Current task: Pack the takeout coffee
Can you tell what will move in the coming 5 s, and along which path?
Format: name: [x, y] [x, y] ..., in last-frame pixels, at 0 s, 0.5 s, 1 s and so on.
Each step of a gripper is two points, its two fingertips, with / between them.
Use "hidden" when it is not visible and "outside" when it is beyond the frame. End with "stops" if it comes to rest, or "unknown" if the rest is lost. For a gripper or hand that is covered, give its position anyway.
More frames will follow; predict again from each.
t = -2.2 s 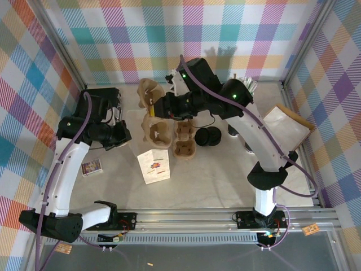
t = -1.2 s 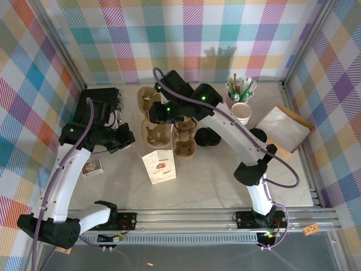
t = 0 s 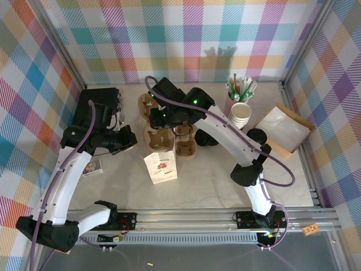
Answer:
brown pulp cup carrier: [156, 123] [152, 119] [151, 126] [153, 129] [152, 133] [155, 134] [156, 136] [156, 139] [155, 141] [154, 143] [154, 145]
robot's right gripper: [154, 123]/[160, 122] [151, 119]/[157, 119] [150, 126]/[155, 125] [151, 129]/[156, 128] [149, 134]/[155, 132] [154, 134]/[159, 133] [157, 134]/[162, 133] [154, 139]/[159, 138] [152, 142]/[157, 140] [151, 143]/[157, 141] [154, 145]/[159, 143]

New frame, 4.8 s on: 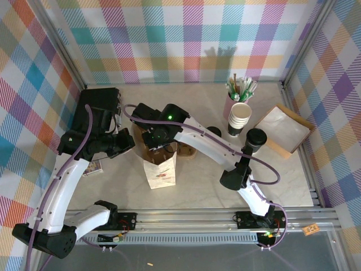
brown pulp cup carrier: [154, 145] [154, 146] [155, 148] [157, 150] [157, 151] [159, 151] [161, 151] [161, 152] [161, 154] [161, 155] [161, 157]
white printed paper bag: [155, 154] [155, 156] [156, 159] [156, 160] [156, 160] [158, 160] stops
robot's right gripper: [154, 145]/[159, 144] [153, 148]/[158, 146] [154, 151]/[158, 148] [156, 153]/[160, 151] [157, 156]/[161, 154] [157, 155]/[161, 153] [160, 154]/[164, 153] [160, 155]/[165, 154] [160, 157]/[164, 156] [162, 163]/[166, 161] [162, 166]/[166, 165]

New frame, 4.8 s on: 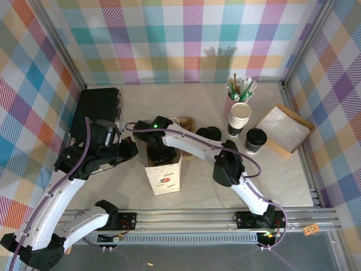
brown pulp cup carrier: [161, 156] [161, 158] [159, 159] [158, 158] [156, 157] stops
white printed paper bag: [160, 160] [159, 161] [158, 161] [156, 160] [154, 159] [152, 158] [152, 156] stops
robot's left gripper: [136, 149]/[136, 149] [133, 151]/[133, 151] [132, 151]/[132, 151] [130, 151]/[130, 151] [129, 149]/[129, 149] [127, 149]/[127, 149] [127, 150]/[127, 150] [127, 150]/[127, 150] [128, 149]/[128, 149] [125, 149]/[132, 148] [128, 149]/[134, 148]
robot's right gripper: [162, 164]/[166, 163] [162, 168]/[166, 167] [163, 169]/[166, 169] [162, 169]/[164, 169] [158, 166]/[161, 165] [155, 166]/[162, 163] [151, 161]/[163, 157] [149, 153]/[161, 149] [141, 138]/[155, 133] [146, 111]/[162, 107] [247, 126]/[265, 129]

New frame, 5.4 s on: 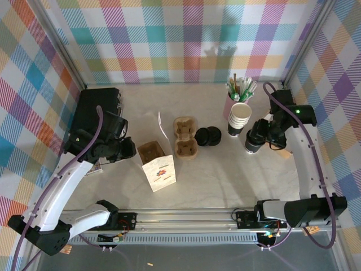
brown pulp cup carrier: [154, 156] [154, 156] [153, 157] [153, 157] [155, 159] [157, 167] [158, 171] [157, 171] [157, 172] [157, 169] [158, 168]
white printed paper bag: [153, 155] [151, 155] [149, 155] [150, 154] [152, 157] [155, 165] [156, 168] [155, 169] [155, 169] [155, 167] [155, 166]
robot's left gripper: [129, 152]/[132, 151] [127, 157]/[130, 156] [124, 162]/[128, 161] [131, 159]/[132, 159] [131, 161]/[131, 161] [134, 166]/[134, 166] [133, 167]/[133, 167] [133, 167]/[133, 167] [133, 168]/[133, 168] [133, 167]/[133, 167] [134, 165]/[134, 165]
robot's right gripper: [256, 136]/[271, 142] [251, 129]/[266, 135] [255, 135]/[271, 141] [251, 134]/[268, 139] [250, 135]/[270, 138] [249, 135]/[267, 138] [250, 133]/[268, 137] [251, 134]/[267, 139] [250, 135]/[266, 140] [249, 133]/[266, 138] [249, 132]/[265, 136]

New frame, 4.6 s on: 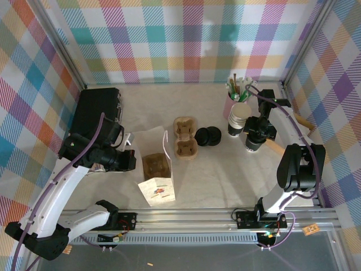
black lidded coffee cup: [256, 139] [255, 138] [255, 137] [255, 137] [254, 138] [252, 145] [252, 145] [250, 145] [247, 148] stops
robot's right gripper: [249, 133]/[266, 138] [249, 132]/[265, 136] [248, 131]/[265, 135] [249, 131]/[264, 134] [249, 133]/[263, 136] [248, 141]/[263, 143] [246, 141]/[262, 143] [245, 141]/[260, 142] [243, 145]/[256, 145] stops

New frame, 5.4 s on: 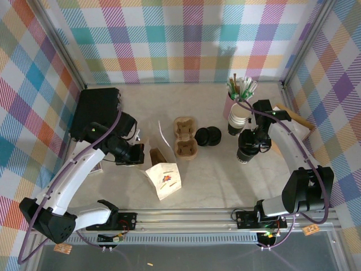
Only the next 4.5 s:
brown pulp cup carrier: [160, 164] [160, 164] [159, 171] [159, 167] [162, 162] [164, 161] [165, 161] [165, 161] [168, 160] [169, 160]
white printed paper bag: [160, 160] [159, 160] [156, 168] [156, 164] [161, 157] [162, 156] [164, 156] [164, 156] [166, 156] [167, 156]
black lidded coffee cup: [246, 150] [247, 143] [239, 143] [221, 130] [198, 116] [186, 109] [172, 106] [172, 125] [168, 135] [169, 134]
robot's left gripper: [141, 162]/[141, 162] [139, 160]/[139, 160] [130, 166]/[137, 166] [137, 160]/[137, 160] [143, 151]/[143, 151] [146, 151]/[146, 151] [147, 150]/[147, 150] [144, 149]/[148, 149] [149, 147]/[149, 147] [150, 149]/[150, 149]
robot's right gripper: [243, 146]/[257, 147] [243, 139]/[258, 140] [235, 140]/[249, 138] [218, 126]/[233, 122] [197, 112]/[212, 108] [189, 109]/[203, 104] [174, 103]/[188, 98] [170, 124]/[185, 118] [163, 132]/[179, 129] [166, 127]/[182, 127]

